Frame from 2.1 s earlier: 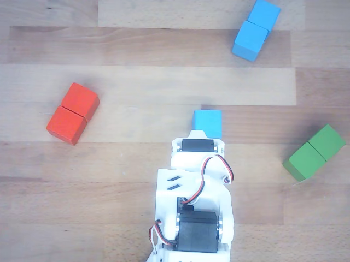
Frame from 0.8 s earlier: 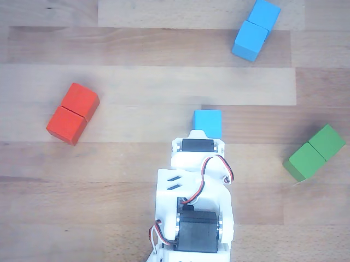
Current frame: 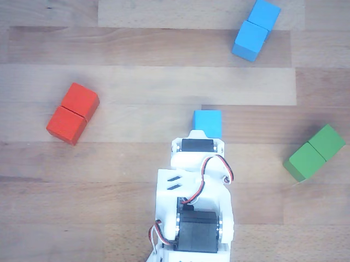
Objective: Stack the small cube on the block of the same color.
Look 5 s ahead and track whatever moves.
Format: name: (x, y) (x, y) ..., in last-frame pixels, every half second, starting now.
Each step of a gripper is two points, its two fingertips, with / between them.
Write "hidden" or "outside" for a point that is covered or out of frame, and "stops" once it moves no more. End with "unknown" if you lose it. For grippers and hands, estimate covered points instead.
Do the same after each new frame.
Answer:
white robot gripper: (197, 140)/(197, 146) (197, 140)/(197, 146) (196, 146)/(196, 153) (199, 130)/(199, 137) (201, 115)/(201, 121) (200, 119)/(200, 127) (199, 129)/(199, 138) (198, 139)/(198, 149) (198, 121)/(197, 150) (199, 101)/(199, 147) (206, 99)/(204, 144)

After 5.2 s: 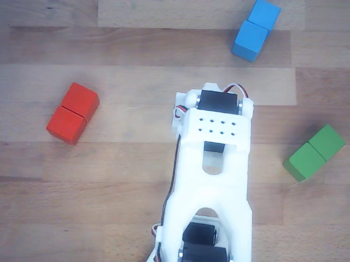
white robot gripper: (209, 98)/(206, 143) (209, 104)/(206, 142) (209, 110)/(207, 140) (213, 87)/(214, 115) (236, 27)/(234, 55) (250, 12)/(247, 41) (255, 12)/(252, 40) (257, 6)/(252, 40) (277, 5)/(268, 42) (309, 9)/(295, 45) (318, 20)/(302, 52)

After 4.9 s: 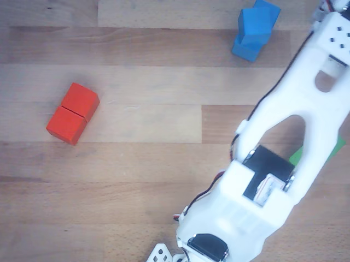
white robot gripper: (335, 12)/(316, 47) (251, 50)/(247, 70) (184, 114)/(185, 121) (184, 121)/(185, 128) (192, 127)/(192, 133) (192, 127)/(192, 133) (188, 127)/(188, 133) (189, 127)/(189, 133) (196, 127)/(196, 133) (202, 127)/(201, 134) (203, 127)/(202, 134)

